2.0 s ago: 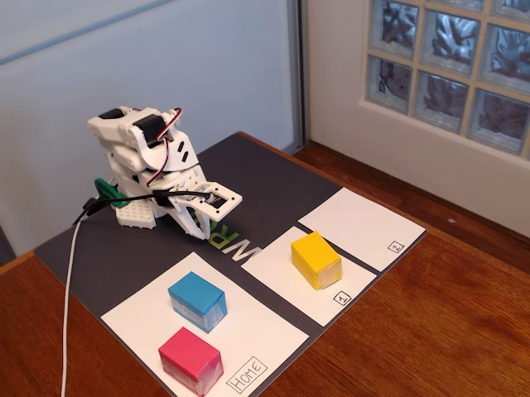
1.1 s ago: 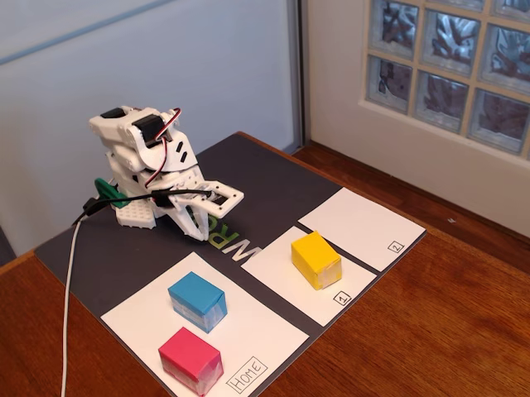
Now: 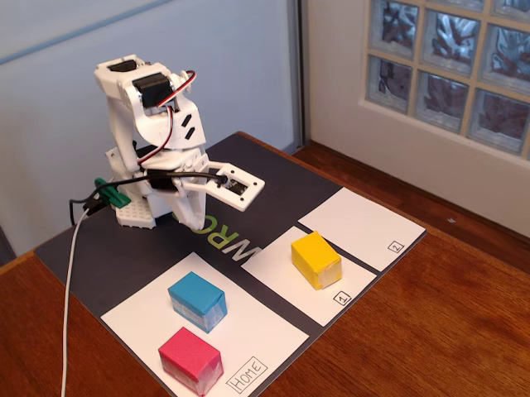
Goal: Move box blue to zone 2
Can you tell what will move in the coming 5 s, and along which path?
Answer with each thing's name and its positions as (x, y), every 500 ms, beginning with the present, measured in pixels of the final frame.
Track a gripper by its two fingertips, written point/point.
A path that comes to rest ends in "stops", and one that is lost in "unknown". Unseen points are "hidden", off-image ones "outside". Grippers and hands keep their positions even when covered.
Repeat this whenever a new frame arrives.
blue box: (198, 302) (198, 302) (198, 302) (198, 302) (198, 302) (198, 302) (198, 302) (199, 300) (204, 292) (201, 283) (200, 252)
gripper: (200, 229)/(200, 229) (179, 255)/(178, 255) (183, 264)/(183, 264) (204, 274)/(204, 274) (209, 276)/(184, 303) (215, 273)/(180, 310) (220, 285)/(185, 323) (221, 289)/(188, 327) (218, 288)/(196, 314) (213, 284)/(197, 304) (211, 257)/(194, 276)

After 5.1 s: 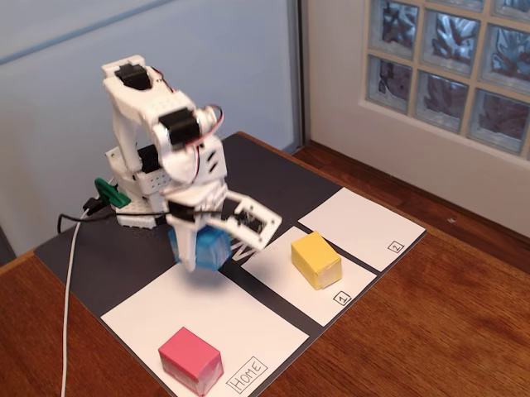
blue box: (200, 245) (227, 195) (258, 165) (288, 165) (315, 175) (329, 192) (336, 202) (339, 206) (342, 209) (344, 212) (345, 213)
gripper: (213, 249)/(196, 267) (238, 196)/(226, 214) (260, 170)/(251, 186) (294, 170)/(284, 185) (327, 176)/(315, 191) (340, 199)/(325, 213) (356, 205)/(342, 221) (357, 205)/(346, 221) (348, 210)/(337, 225) (351, 215)/(340, 230) (355, 216)/(344, 231)

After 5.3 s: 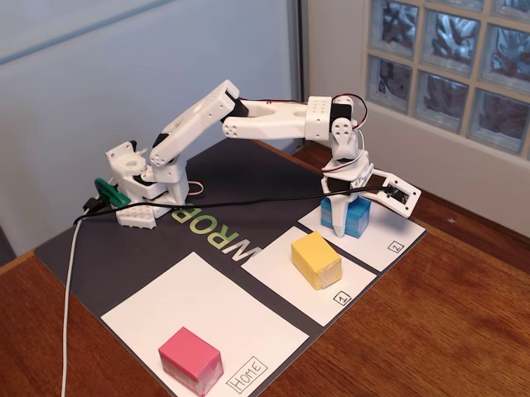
gripper: (355, 217)/(342, 235) (354, 216)/(338, 240) (357, 210)/(338, 238) (358, 196)/(339, 226) (348, 161)/(329, 190) (304, 155)/(281, 181) (239, 178)/(230, 184) (190, 198)/(190, 199) (188, 209)/(188, 209) (201, 219)/(201, 219) (200, 237)/(200, 237)

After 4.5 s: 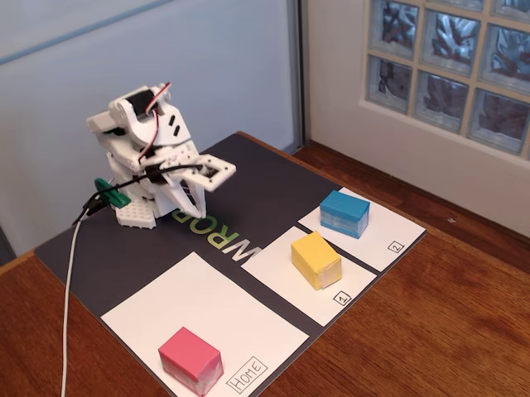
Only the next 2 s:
gripper: (201, 219)/(201, 219) (200, 237)/(200, 237) stops

